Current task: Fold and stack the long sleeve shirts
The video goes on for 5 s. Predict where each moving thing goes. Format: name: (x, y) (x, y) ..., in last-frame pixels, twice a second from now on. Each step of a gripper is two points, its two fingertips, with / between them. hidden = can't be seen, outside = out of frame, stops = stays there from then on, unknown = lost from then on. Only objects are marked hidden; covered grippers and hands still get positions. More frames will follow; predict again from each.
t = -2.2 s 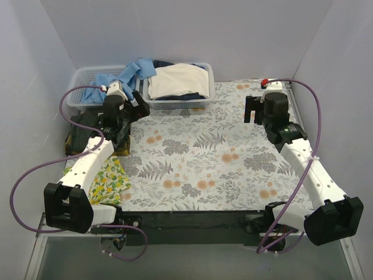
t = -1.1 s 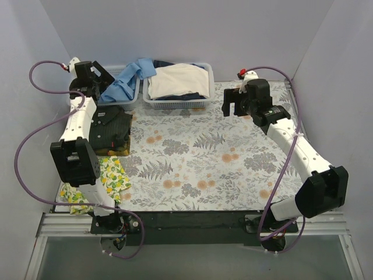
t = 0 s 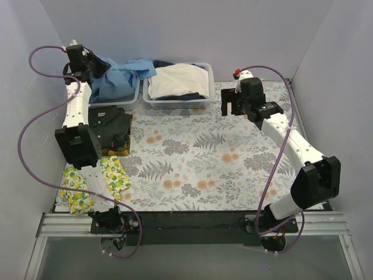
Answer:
light blue long sleeve shirt: (117, 80) (144, 98) (178, 175) (179, 177) (179, 177) (183, 175) (194, 171) (199, 170) (202, 165) (203, 157) (203, 150)
robot's left gripper: (109, 66)/(110, 64) (145, 70)/(148, 70) (140, 142)/(154, 137) (141, 155)/(156, 147) (139, 160)/(154, 151) (136, 160)/(152, 150) (141, 163)/(156, 153) (151, 153)/(165, 144) (142, 154)/(157, 147) (146, 156)/(147, 156) (135, 116)/(136, 116)
robot's right gripper: (223, 108)/(241, 105) (235, 104)/(255, 103) (231, 129)/(251, 127) (207, 161)/(223, 154) (209, 169)/(217, 165) (220, 163)/(220, 163) (256, 140)/(256, 140) (262, 138)/(262, 138) (262, 137)/(262, 137) (262, 137)/(262, 137) (277, 109)/(277, 109)

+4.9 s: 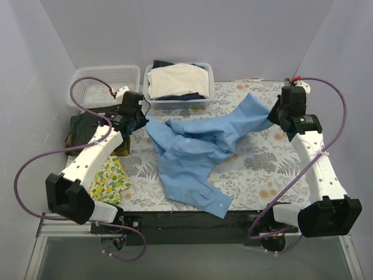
light blue long sleeve shirt: (203, 150) (202, 149) (202, 148) (203, 149) (207, 150) (209, 150) (208, 149) (209, 147) (210, 144) stops
robot's left gripper: (140, 122)/(141, 121) (112, 116)/(113, 115) (118, 159)/(129, 152) (139, 131)/(155, 124) (173, 155)/(188, 157) (177, 182)/(195, 188) (182, 182)/(184, 182) (163, 145)/(164, 144) (131, 92)/(132, 91) (133, 102)/(152, 95) (148, 138)/(164, 129)
robot's right gripper: (274, 115)/(274, 115) (289, 99)/(289, 99) (279, 141)/(279, 141) (293, 153)/(293, 153) (293, 143)/(293, 143) (289, 139)/(289, 139) (289, 138)/(289, 138) (290, 136)/(290, 136) (287, 131)/(287, 131) (278, 137)/(278, 137) (276, 137)/(276, 137)

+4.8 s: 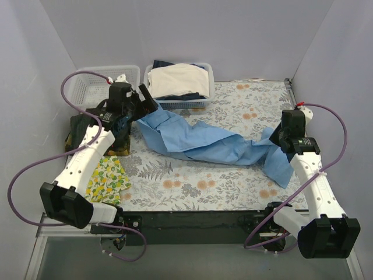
light blue long sleeve shirt: (209, 143) (209, 143) (207, 139) (206, 128) (215, 114) (236, 134) (218, 147) (216, 142) stops
robot's left gripper: (141, 114)/(158, 105) (158, 151)/(173, 141) (171, 139)/(172, 139) (155, 101)/(156, 100) (135, 70)/(136, 70) (101, 84)/(102, 85) (157, 74)/(158, 74) (152, 108)/(156, 106) (140, 107)/(158, 99) (152, 134)/(169, 129) (150, 144)/(168, 138)
robot's right gripper: (277, 137)/(277, 137) (276, 137)/(276, 137) (276, 137)/(276, 137) (291, 104)/(291, 104) (342, 52)/(342, 52) outside (315, 22)/(315, 22) (260, 55)/(260, 55) (242, 73)/(258, 75) (224, 154)/(236, 152) (229, 172)/(232, 171)

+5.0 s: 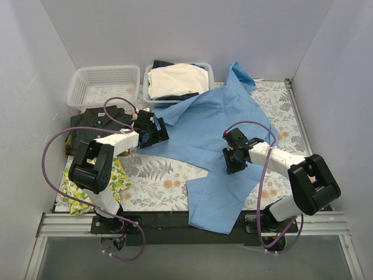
light blue long sleeve shirt: (214, 143) (211, 150) (213, 157) (213, 157) (212, 156) (210, 155) stops
robot's left gripper: (150, 144)/(168, 138) (146, 171)/(163, 161) (143, 174)/(161, 164) (162, 150)/(179, 142) (163, 140)/(181, 134) (147, 128)/(163, 119) (135, 144)/(152, 134) (133, 185)/(146, 172) (138, 191)/(148, 179) (143, 191)/(147, 187) (134, 163)/(136, 162)
robot's right gripper: (229, 172)/(232, 171) (232, 173)/(236, 173) (249, 186)/(254, 188) (248, 160)/(254, 161) (247, 158)/(252, 159) (247, 158)/(253, 159) (247, 160)/(253, 161) (247, 163)/(253, 164) (247, 164)/(253, 165) (249, 162)/(255, 163) (260, 166)/(266, 168)

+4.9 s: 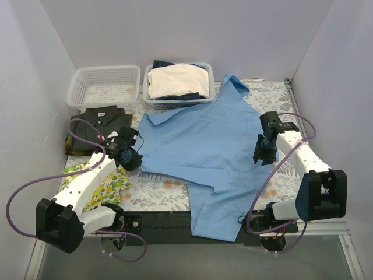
light blue long sleeve shirt: (211, 153) (208, 155) (208, 155) (208, 155) (209, 153) (206, 155) (209, 153) (209, 146) (208, 142) stops
robot's left gripper: (138, 166)/(139, 165) (132, 167)/(133, 166) (134, 167)/(136, 166) (135, 165)/(136, 165) (134, 163)/(135, 162) (130, 170)/(131, 169) (132, 170)/(133, 169) (133, 148)/(136, 146) (130, 143)/(144, 134) (166, 153)/(183, 150) (196, 184)/(212, 188)
robot's right gripper: (256, 162)/(262, 164) (259, 187)/(266, 189) (251, 194)/(257, 196) (251, 193)/(255, 195) (257, 186)/(257, 186) (262, 184)/(262, 184) (262, 177)/(262, 177) (257, 155)/(257, 155) (247, 137)/(250, 137) (249, 151)/(259, 152) (251, 159)/(261, 161)

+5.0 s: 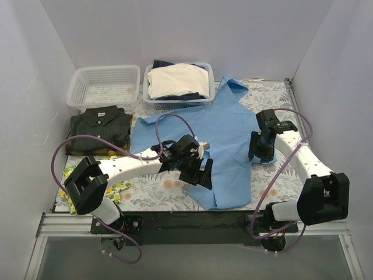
light blue long sleeve shirt: (207, 141) (207, 141) (207, 140) (205, 136) (204, 134) (203, 134) (211, 138) (220, 143) stops
robot's left gripper: (196, 184)/(212, 188) (209, 203)/(225, 207) (223, 199)/(224, 200) (210, 138)/(212, 138) (201, 107)/(203, 107) (195, 102)/(201, 102) (159, 133)/(176, 129) (149, 170)/(165, 165) (174, 134)/(191, 132) (215, 140)/(231, 143) (221, 142)/(234, 147)
robot's right gripper: (251, 159)/(261, 161) (253, 157)/(263, 159) (255, 157)/(265, 160) (255, 155)/(264, 157) (251, 151)/(258, 153) (246, 143)/(253, 144) (253, 162)/(259, 163) (266, 164)/(271, 166) (265, 139)/(273, 142) (263, 134)/(271, 137) (263, 136)/(271, 139)

